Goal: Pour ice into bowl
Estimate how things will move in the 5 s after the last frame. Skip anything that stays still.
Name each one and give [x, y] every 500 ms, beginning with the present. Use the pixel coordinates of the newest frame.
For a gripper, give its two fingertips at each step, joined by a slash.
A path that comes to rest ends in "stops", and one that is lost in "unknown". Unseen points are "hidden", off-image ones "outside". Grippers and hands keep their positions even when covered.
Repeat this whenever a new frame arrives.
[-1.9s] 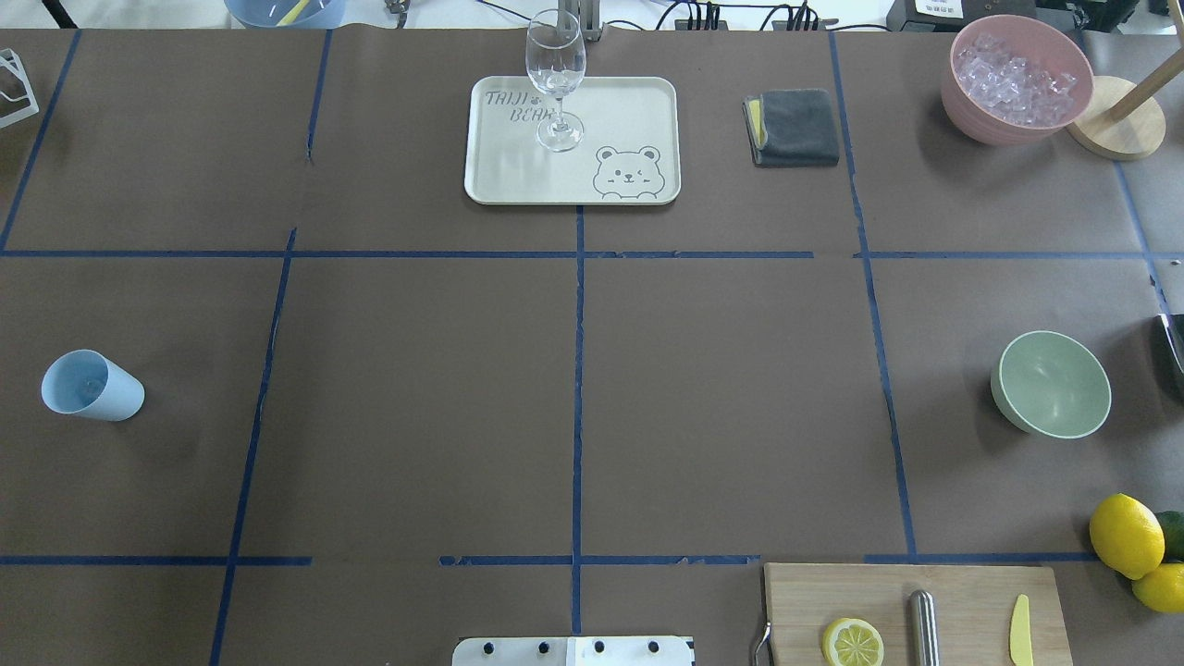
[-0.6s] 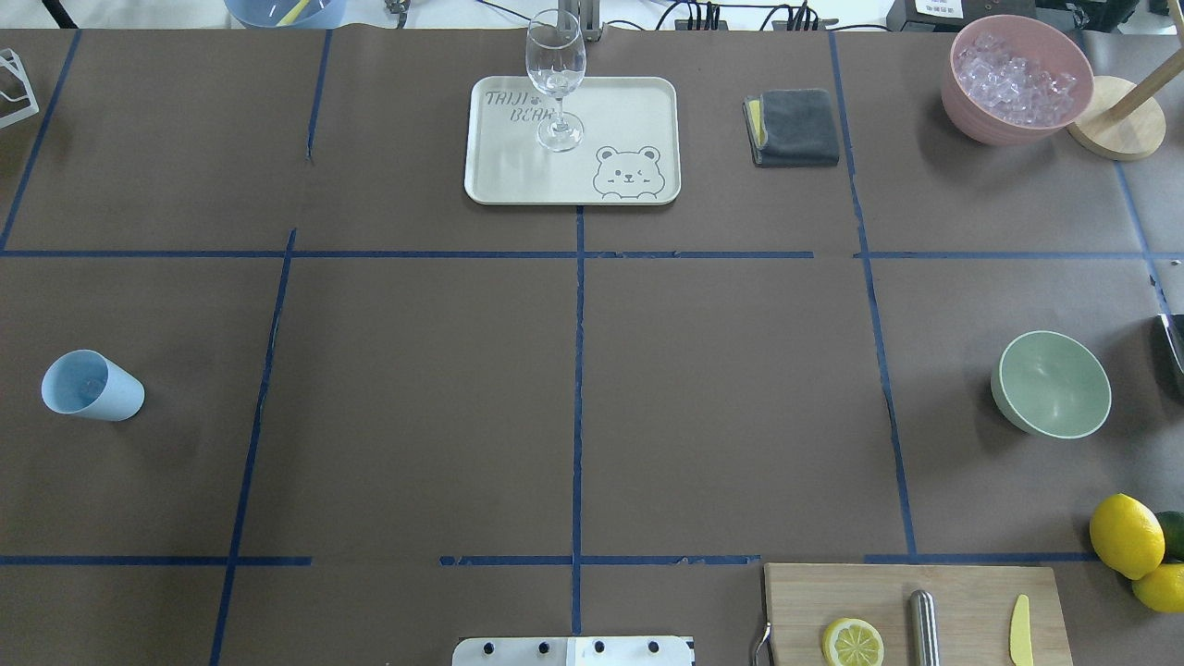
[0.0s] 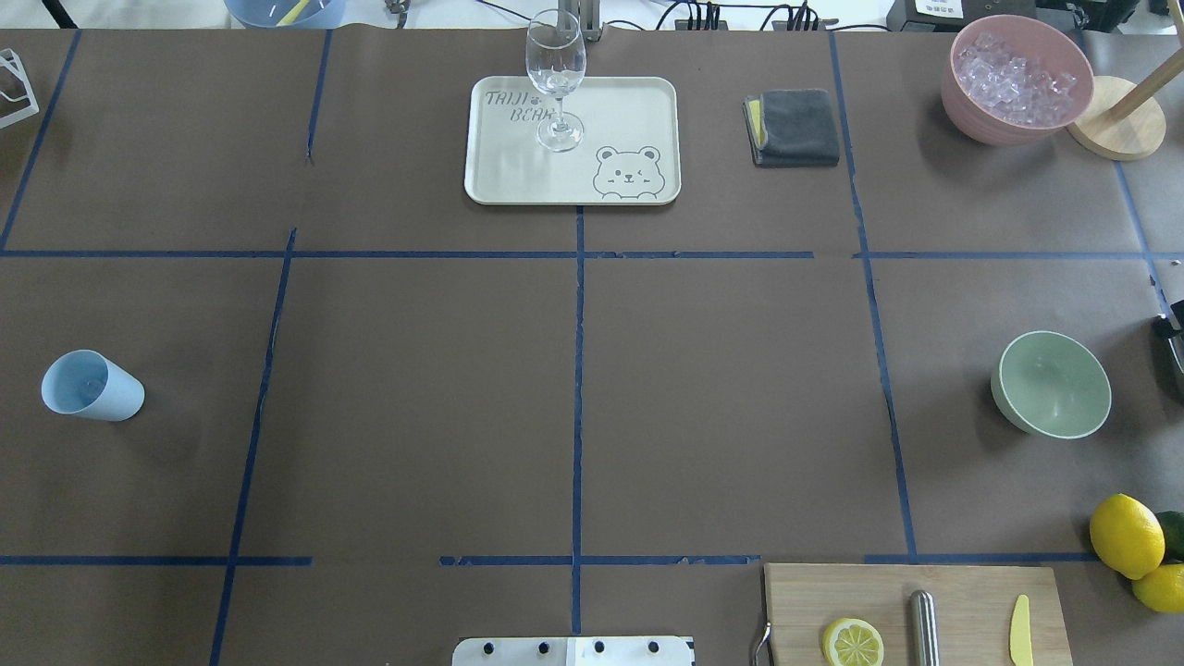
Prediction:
green bowl: [1051, 385] [1051, 385] [1051, 385] [1048, 390] [1019, 373] [899, 359] [717, 356] [541, 354] [472, 356] [450, 357] [450, 357]
robot's left gripper: outside outside outside outside outside outside outside outside outside outside outside/[17, 296]
robot's right gripper: [1157, 334]/outside [1073, 374]/[1131, 373] [1058, 396]/[1113, 397] [1070, 403]/[1081, 403] [1058, 394]/[1065, 394] [943, 336]/[947, 337] [684, 360]/[688, 362] [511, 382]/[514, 384] [488, 388]/[494, 391] [451, 358]/[494, 391] [494, 294]/[551, 345]

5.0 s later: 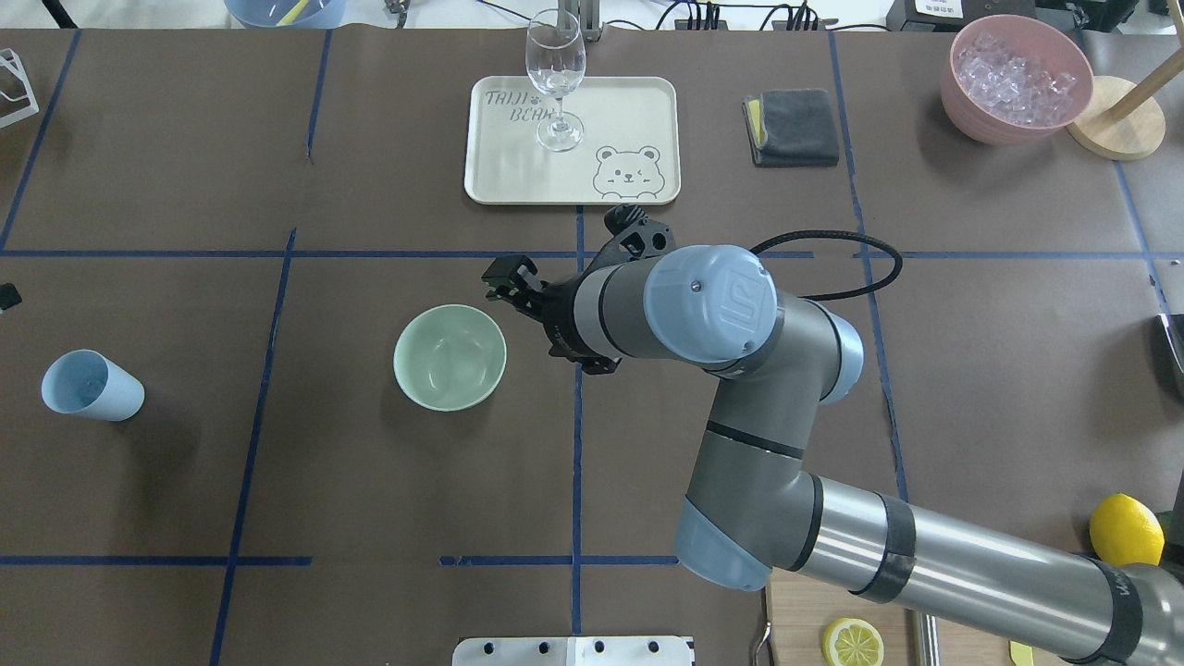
robot's left gripper: outside/[16, 295] outside/[53, 355] [19, 401]/[92, 414] [34, 436]/[107, 443] [23, 422]/[96, 427] [33, 423]/[106, 428] [28, 409]/[102, 413] [41, 395]/[116, 397] [52, 391]/[126, 392] [58, 381]/[131, 380] [64, 373]/[136, 371]
robot's right gripper: [494, 294]/[551, 345] [522, 262]/[577, 315] [526, 262]/[580, 315] [528, 263]/[582, 316] [540, 268]/[592, 320] stops

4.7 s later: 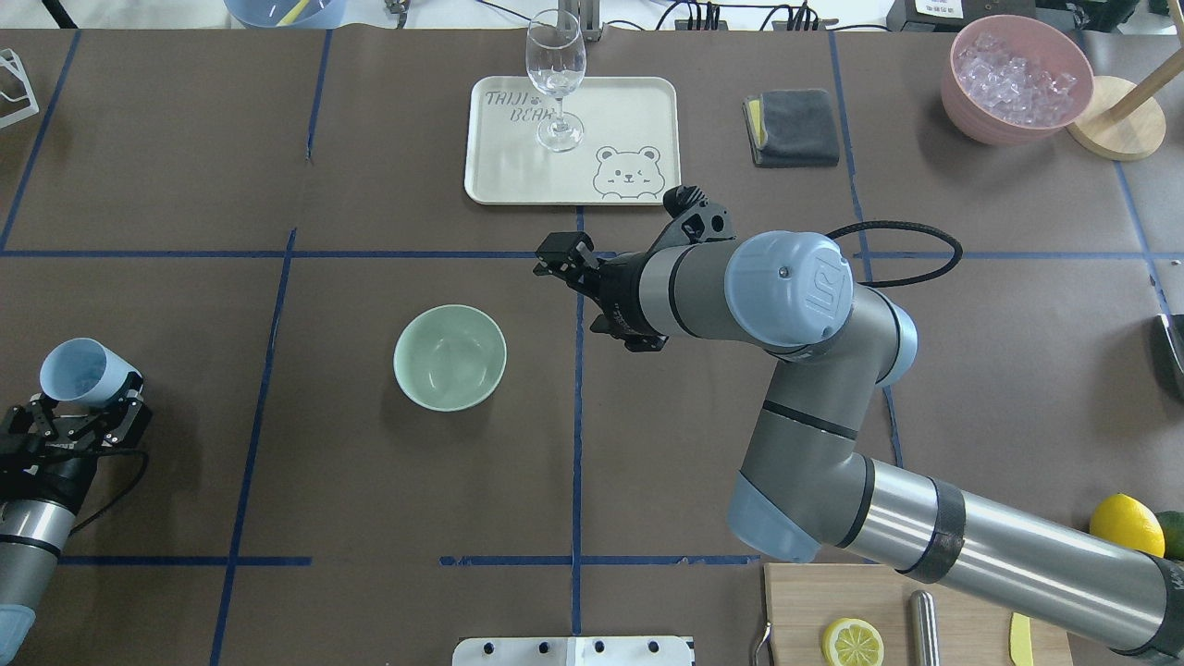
light blue cup: [91, 376] [92, 371] [94, 366] [138, 335] [230, 309] [303, 299] [352, 298] [388, 307] [396, 313] [397, 318] [396, 323]
clear ice cubes: [92, 377] [94, 372] [96, 367] [140, 337] [231, 309] [303, 299] [352, 298] [393, 308] [418, 329] [438, 353] [453, 370]
robot's left gripper: [59, 379]/[132, 377] [70, 364]/[143, 362] [74, 353]/[140, 352] [123, 321]/[178, 328] [242, 284]/[298, 305] [317, 270]/[369, 300] [333, 269]/[377, 305] [375, 273]/[398, 314] [387, 281]/[388, 322] [401, 289]/[388, 329] [410, 291]/[395, 331]
robot's right gripper: [540, 269]/[592, 321] [540, 268]/[592, 320] [540, 268]/[591, 321] [539, 265]/[591, 318] [545, 258]/[597, 311] [574, 247]/[624, 301] [595, 249]/[645, 302] [606, 248]/[656, 299] [611, 248]/[661, 299] [615, 251]/[665, 302] [619, 254]/[669, 304]

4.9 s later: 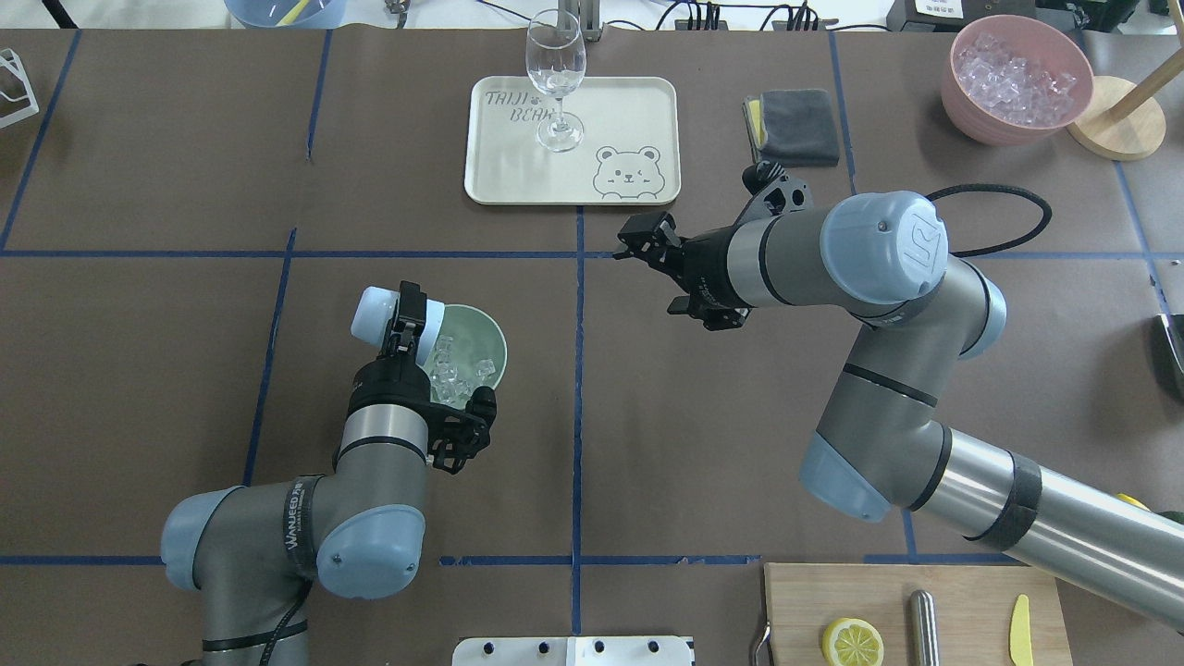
light blue cup: [398, 322] [393, 327] [387, 332] [353, 347] [267, 352] [177, 356] [87, 360] [82, 361] [87, 361] [76, 365] [66, 375]
robot's left gripper: [409, 291]/[393, 331] [405, 292]/[399, 335] [381, 308]/[397, 351] [324, 331]/[366, 363] [271, 342]/[328, 355] [179, 345]/[240, 347] [79, 354]/[135, 352] [62, 352]/[116, 350] [77, 353]/[131, 350] [53, 359]/[121, 356] [17, 373]/[91, 375]
robot's right gripper: [618, 253]/[668, 304] [620, 255]/[670, 305] [620, 255]/[670, 305] [617, 255]/[667, 306] [615, 258]/[665, 309] [610, 278]/[661, 328] [595, 293]/[647, 342] [591, 301]/[643, 350] stops

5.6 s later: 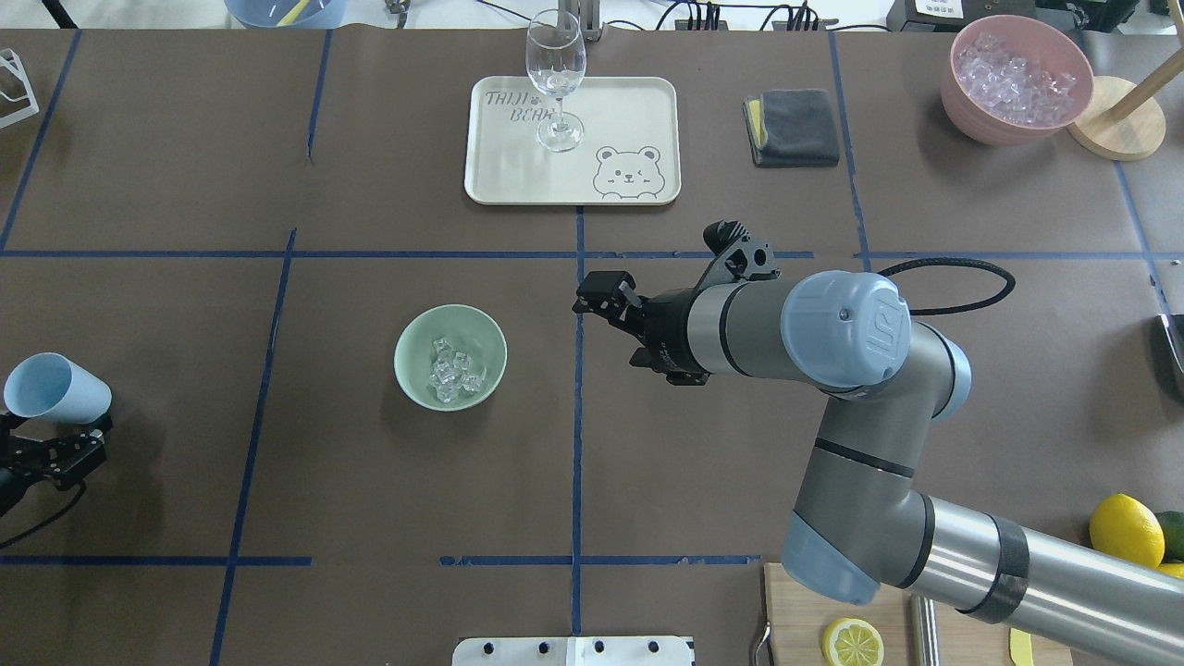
green bowl: [450, 357] [450, 357] [450, 357] [450, 357] [450, 357] [450, 350] [453, 325] [575, 307] [713, 323] [780, 341] [917, 363]
clear ice cubes: [453, 370] [453, 370] [453, 370] [453, 370] [453, 370] [454, 364] [455, 341] [574, 324] [706, 341] [771, 360] [901, 379]
robot's left gripper: [34, 404]/[103, 420] [9, 427]/[74, 455] outside/[9, 473] outside outside outside outside outside outside outside outside
robot's right gripper: [579, 306]/[631, 355] [572, 319]/[625, 368] [518, 369]/[575, 412] [472, 374]/[534, 410] [463, 382]/[522, 410] [485, 383]/[500, 390] [499, 351]/[502, 352] [617, 330]/[620, 331] [753, 340]/[756, 341] [851, 357]/[854, 358] [967, 364]/[970, 364]

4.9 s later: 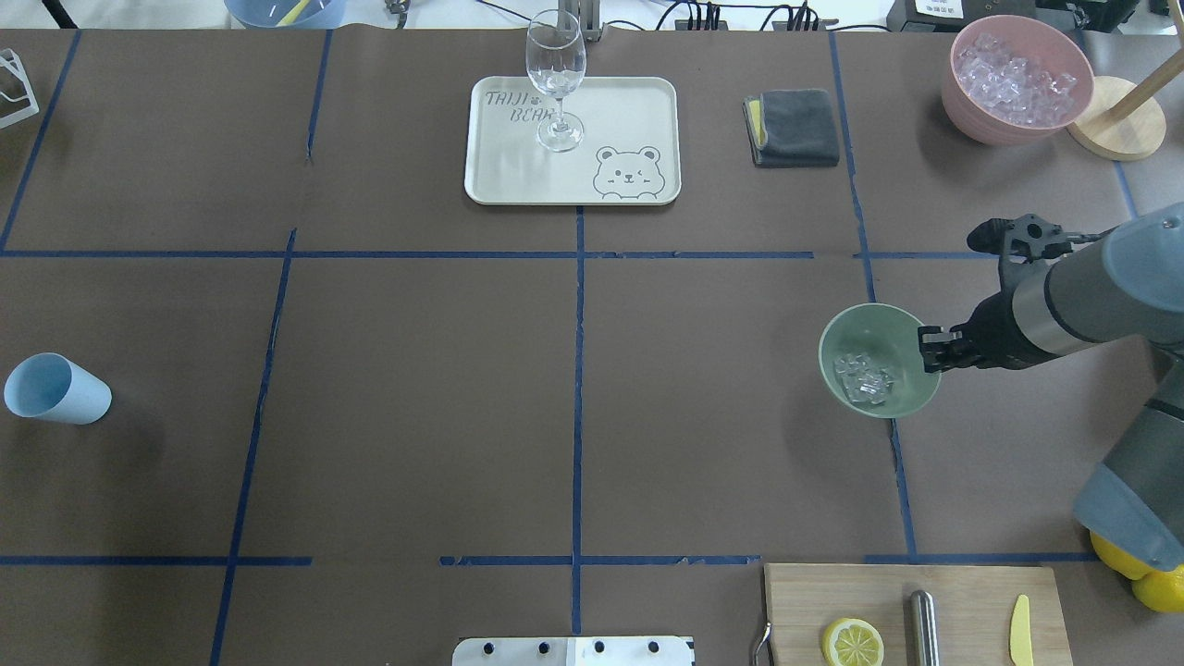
green bowl: [879, 361] [993, 367] [1010, 374] [1003, 372] [996, 371] stops
clear ice cubes: [864, 377] [976, 384] [989, 392] [983, 391] [978, 389] stops
robot's right gripper: [930, 365]/[933, 365] [1038, 366]/[1041, 366] [1052, 376]/[1054, 376] [1040, 372]/[1042, 372] [1033, 371]/[1036, 371] [1022, 368]/[1037, 368] [1051, 315]/[1102, 320] outside outside outside outside

